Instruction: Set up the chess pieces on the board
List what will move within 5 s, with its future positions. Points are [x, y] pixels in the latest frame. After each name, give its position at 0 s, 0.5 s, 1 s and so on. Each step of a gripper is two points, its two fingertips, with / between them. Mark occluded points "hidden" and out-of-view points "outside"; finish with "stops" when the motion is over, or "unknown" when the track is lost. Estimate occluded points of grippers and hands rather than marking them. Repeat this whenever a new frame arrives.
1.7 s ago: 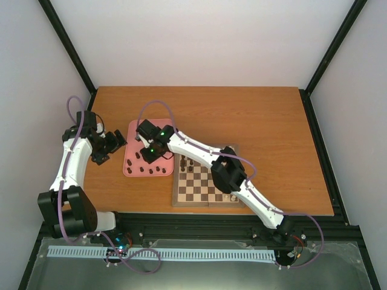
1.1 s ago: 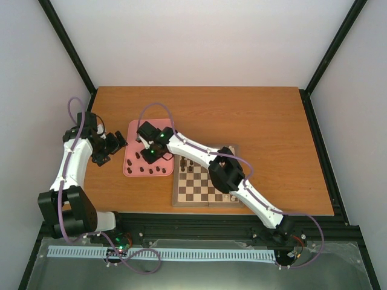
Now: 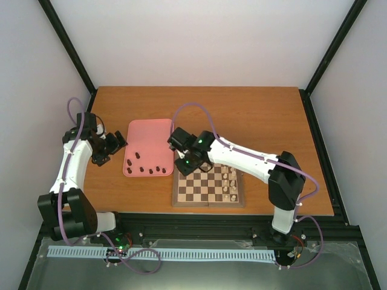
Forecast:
robot's right gripper: [184, 168]/[187, 166] [182, 176]/[185, 174] [181, 178]/[184, 176] [180, 177]/[183, 176] [182, 175]/[185, 174] [181, 176]/[184, 174] [181, 177]/[184, 176] [180, 179]/[186, 175] [177, 172]/[185, 166] [154, 152]/[165, 144] [149, 157]/[158, 150]

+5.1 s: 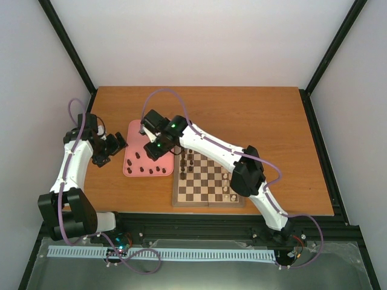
dark chess bishop: [137, 155] [137, 155] [137, 155] [137, 155] [137, 155] [139, 155] [139, 156] [139, 155] hidden hidden [177, 188]
robot's left gripper: [111, 159]/[128, 145] [116, 157]/[133, 147] [123, 151]/[136, 147] [135, 149]/[145, 147] [136, 154]/[144, 151] [137, 155]/[143, 153] [137, 157]/[141, 156] [138, 156]/[140, 155] [139, 141]/[141, 140] [165, 171]/[168, 171] [176, 189]/[179, 189]
robot's right gripper: [149, 156]/[159, 150] [177, 164]/[187, 157] [184, 168]/[195, 162] [189, 171]/[199, 164] [189, 171]/[199, 165] [189, 172]/[200, 165] [189, 172]/[199, 166] [191, 175]/[201, 168] [192, 179]/[206, 170] [200, 173]/[219, 164] [205, 164]/[224, 156]

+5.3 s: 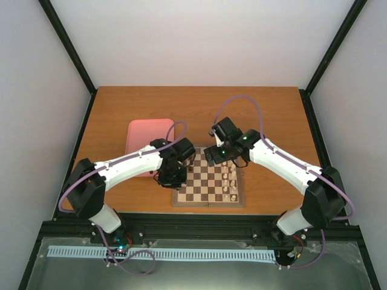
dark chess bishop: [178, 188] [179, 186] [181, 183] stops
robot's left gripper: [177, 188]/[179, 188] [178, 186]/[180, 186] [179, 183]/[181, 183] [180, 182]/[182, 182] [181, 183]/[183, 183] [181, 182]/[186, 182] [179, 182]/[187, 182] [178, 181]/[188, 181] [176, 175]/[188, 176] [144, 162]/[156, 159] [133, 165]/[145, 162]
robot's right gripper: [207, 158]/[227, 151] [207, 157]/[227, 150] [208, 158]/[227, 152] [208, 159]/[227, 152] [207, 159]/[227, 152] [207, 159]/[227, 152] [207, 160]/[226, 153] [207, 160]/[226, 153] [207, 161]/[227, 154] [198, 165]/[218, 156] [181, 194]/[198, 184]

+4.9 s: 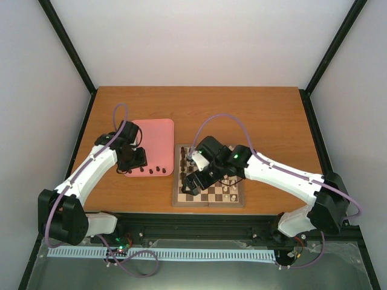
robot's left gripper: [133, 166]/[145, 163] [133, 164]/[146, 161] [134, 164]/[146, 161] [135, 165]/[147, 162] [135, 165]/[147, 162] [135, 164]/[147, 161] [135, 164]/[147, 161] [136, 164]/[148, 162] [140, 164]/[151, 162] [155, 178]/[166, 176] [163, 181]/[175, 180]
robot's right gripper: [183, 191]/[200, 180] [174, 196]/[191, 186] [172, 192]/[189, 182] [170, 193]/[186, 183] [169, 193]/[185, 183] [170, 192]/[186, 181] [170, 190]/[186, 179] [169, 189]/[185, 178] [171, 186]/[188, 176] [188, 157]/[207, 150] [192, 154]/[211, 148]

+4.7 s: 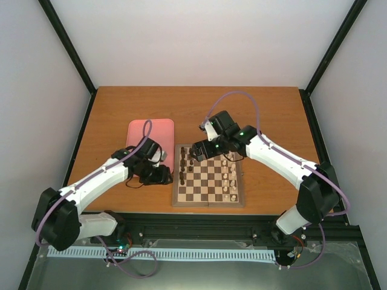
dark chess knight: hidden hidden hidden hidden hidden hidden hidden [129, 162] [131, 161] [133, 160] [142, 159]
robot's left gripper: [161, 182]/[173, 181] [164, 181]/[176, 180] [166, 183]/[178, 181] [169, 181]/[181, 179] [168, 181]/[180, 179] [165, 172]/[179, 170] [134, 162]/[147, 157] [124, 162]/[135, 156] [127, 162]/[135, 159] [130, 159]/[133, 158] [131, 149]/[134, 147]

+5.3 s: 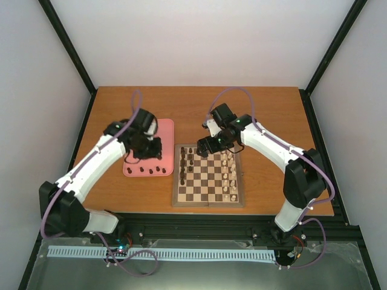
dark chess knight: [159, 156] [173, 186] [177, 188] [179, 189] stops
robot's left gripper: [157, 155]/[160, 154] [172, 184]/[176, 184] [177, 186]/[181, 186] [177, 186]/[181, 186] [179, 186]/[183, 186] [181, 186]/[184, 186] [180, 186]/[185, 186] [178, 186]/[186, 186] [171, 178]/[185, 179] [128, 172]/[142, 166] [119, 174]/[130, 168]

